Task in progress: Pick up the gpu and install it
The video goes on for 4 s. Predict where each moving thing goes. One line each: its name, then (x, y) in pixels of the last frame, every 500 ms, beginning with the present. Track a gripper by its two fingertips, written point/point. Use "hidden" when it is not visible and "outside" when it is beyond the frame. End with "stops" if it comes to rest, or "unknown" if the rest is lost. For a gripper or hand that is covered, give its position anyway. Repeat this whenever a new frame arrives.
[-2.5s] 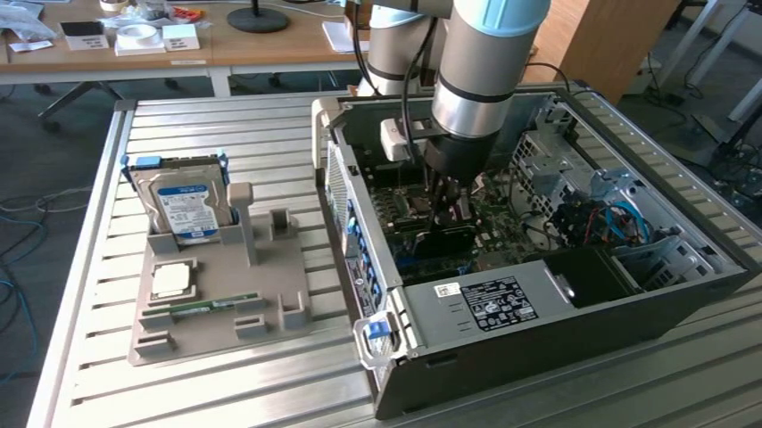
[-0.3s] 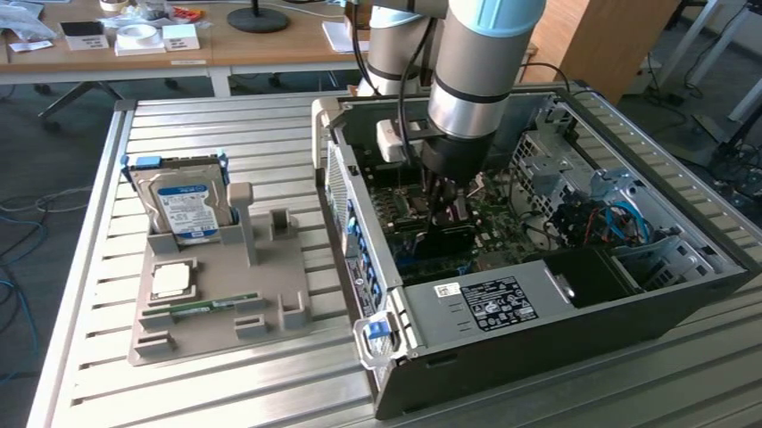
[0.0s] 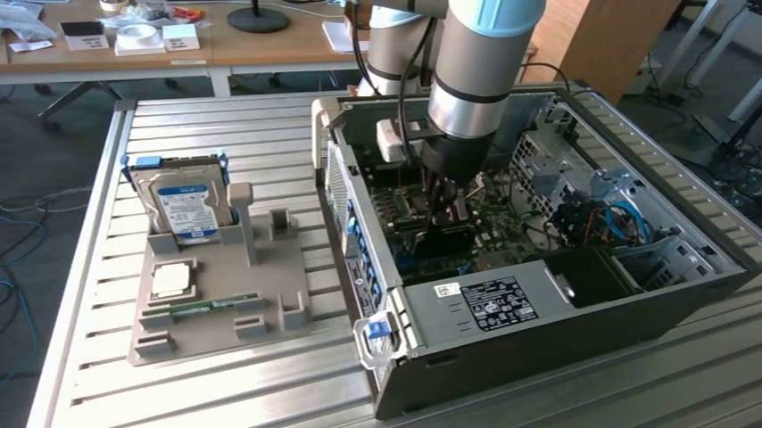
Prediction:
gripper: (432, 227)/(432, 227) (434, 220)/(435, 221) (437, 215)/(437, 215) (438, 210)/(439, 210) (439, 210)/(439, 210) (437, 209)/(437, 210) (440, 209)/(440, 209) stops

